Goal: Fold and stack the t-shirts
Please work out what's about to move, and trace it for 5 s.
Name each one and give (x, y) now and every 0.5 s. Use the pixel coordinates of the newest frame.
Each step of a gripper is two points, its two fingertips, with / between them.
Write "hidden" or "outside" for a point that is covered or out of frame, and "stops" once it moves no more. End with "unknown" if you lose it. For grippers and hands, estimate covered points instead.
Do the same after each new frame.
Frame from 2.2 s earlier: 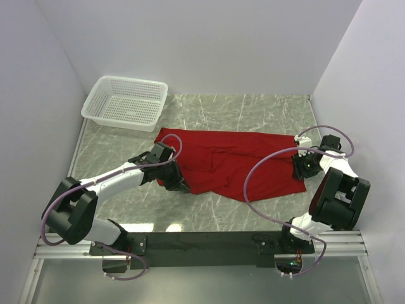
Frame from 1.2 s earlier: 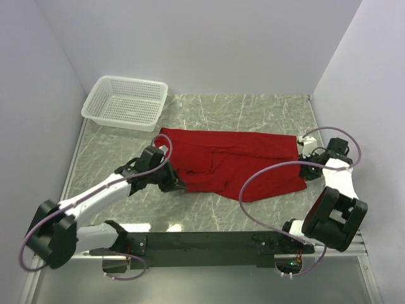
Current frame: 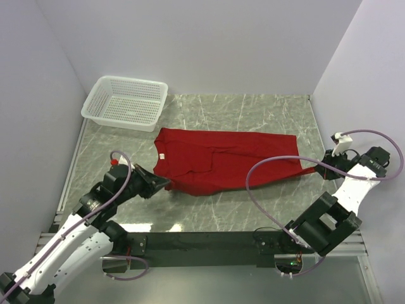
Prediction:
red t-shirt: (225, 159) (227, 156) (229, 155) (229, 154) (228, 153) (228, 153) (230, 158) (231, 162) (232, 165) stops
robot's left gripper: (168, 180)/(168, 180) (167, 149)/(167, 149) (177, 132)/(177, 132) (173, 130)/(173, 130) (173, 131)/(173, 131) (175, 127)/(175, 127) (173, 134)/(173, 134) (165, 176)/(165, 176) (164, 199)/(164, 199) (165, 196)/(165, 196) (170, 171)/(170, 171)
robot's right gripper: (315, 167)/(315, 167) (309, 154)/(309, 154) (314, 156)/(314, 156) (308, 155)/(308, 155) (305, 148)/(305, 148) (311, 150)/(311, 150) (312, 153)/(312, 153) (311, 183)/(311, 183) (311, 196)/(311, 196) (311, 196)/(311, 196) (308, 181)/(308, 181)

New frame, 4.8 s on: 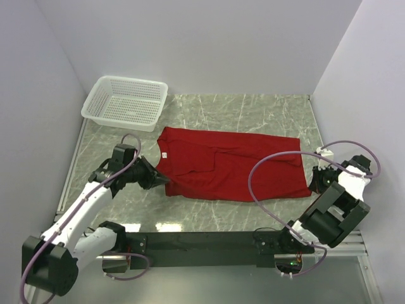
red t-shirt: (232, 165) (230, 167) (228, 168) (226, 170) (226, 173) (228, 172) (230, 166) (231, 163) (231, 161) stops
robot's left gripper: (168, 179)/(168, 179) (169, 166)/(169, 166) (163, 207)/(163, 207) (162, 212)/(162, 212) (173, 212)/(173, 212) (180, 189)/(180, 189) (174, 168)/(174, 168) (177, 153)/(177, 153) (179, 144)/(179, 144) (182, 136)/(182, 136) (180, 133)/(180, 133)
robot's right gripper: (309, 188)/(309, 188) (311, 180)/(311, 180) (314, 191)/(314, 191) (314, 193)/(314, 193) (311, 189)/(311, 189) (308, 186)/(308, 186) (307, 185)/(307, 185) (308, 184)/(308, 184) (310, 181)/(310, 181) stops

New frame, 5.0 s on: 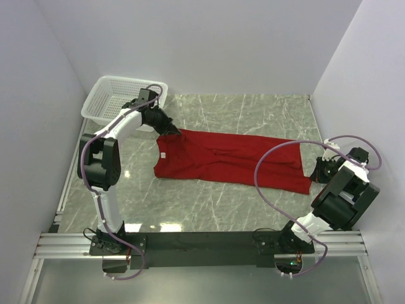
robot's left gripper: (180, 133)/(180, 133) (179, 133)/(179, 133) (179, 132)/(179, 132) (178, 131)/(178, 131) (178, 130)/(180, 128) (172, 119)/(178, 111) (138, 146)/(153, 134) (138, 176)/(151, 161) (139, 181)/(151, 167) stops
robot's right gripper: (310, 178)/(310, 178) (308, 173)/(308, 173) (308, 171)/(308, 171) (308, 168)/(308, 168) (305, 166)/(307, 166) (304, 159)/(309, 158) (251, 161)/(254, 157) (203, 160)/(204, 154) (195, 162)/(196, 158) (196, 158)/(196, 158) (209, 133)/(209, 133)

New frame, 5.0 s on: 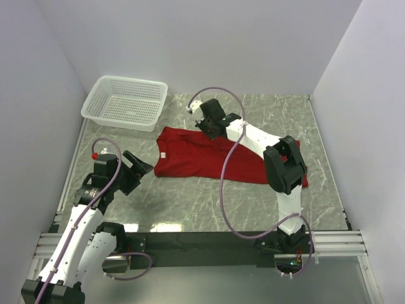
red t-shirt: (229, 156) (229, 156) (229, 156) (229, 156) (227, 157) (226, 157) (225, 158) (226, 158) (230, 156) (242, 154) (250, 156)
robot's left gripper: (140, 182)/(152, 167) (142, 181)/(154, 167) (156, 184)/(167, 173) (158, 179)/(166, 170) (154, 170)/(155, 169) (151, 170)/(152, 169) (146, 173)/(154, 166) (157, 167)/(166, 159) (163, 163)/(173, 155) (183, 140)/(190, 135) (202, 132)/(206, 129)
robot's right gripper: (209, 133)/(209, 133) (214, 134)/(222, 128) (224, 154)/(228, 147) (236, 159)/(241, 154) (250, 164)/(255, 158) (264, 161)/(270, 156) (258, 139)/(258, 139) (256, 147)/(256, 147) (262, 144)/(262, 144) (285, 146)/(285, 146) (287, 149)/(287, 149)

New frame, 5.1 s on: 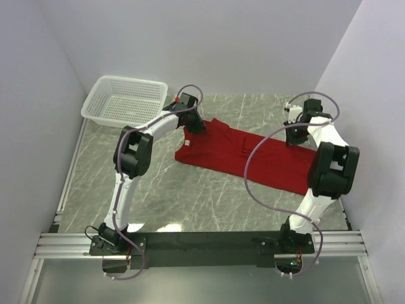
red t-shirt: (251, 156) (251, 153) (252, 148) (250, 148) (243, 158) (232, 175) stops
robot's left gripper: (203, 132)/(206, 130) (205, 128)/(206, 127) (204, 114)/(207, 110) (183, 91)/(191, 84) (148, 133)/(162, 126) (141, 161)/(154, 153) (160, 162)/(172, 154) (185, 153)/(195, 148) stops
robot's right gripper: (287, 146)/(287, 146) (281, 145)/(281, 145) (265, 162)/(265, 162) (252, 163)/(252, 163) (245, 173)/(245, 173) (209, 191)/(209, 191) (223, 140)/(223, 140) (217, 139)/(217, 139) (224, 126)/(224, 126) (229, 128)/(229, 128) (232, 129)/(232, 129)

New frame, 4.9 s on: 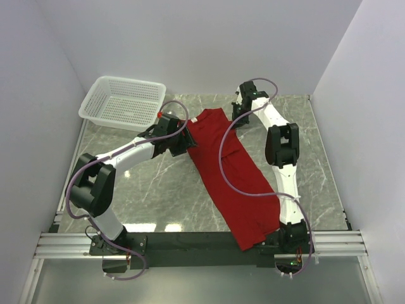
red t-shirt: (232, 177) (235, 176) (240, 175) (242, 175) (241, 174) (241, 174) (240, 174) (240, 174) (240, 174) (240, 172) (235, 166)
robot's left gripper: (186, 151)/(197, 145) (186, 151)/(197, 145) (193, 148)/(204, 143) (208, 138)/(217, 134) (209, 137)/(212, 136) (197, 126)/(199, 124) (194, 124)/(198, 121) (203, 119)/(208, 116) (201, 129)/(207, 125) (198, 130)/(204, 126) (198, 125)/(198, 125)
robot's right gripper: (232, 129)/(232, 129) (236, 130)/(236, 130) (251, 128)/(251, 128) (267, 121)/(267, 121) (263, 131)/(263, 131) (264, 145)/(265, 145) (264, 143)/(266, 143) (263, 149)/(264, 149) stops

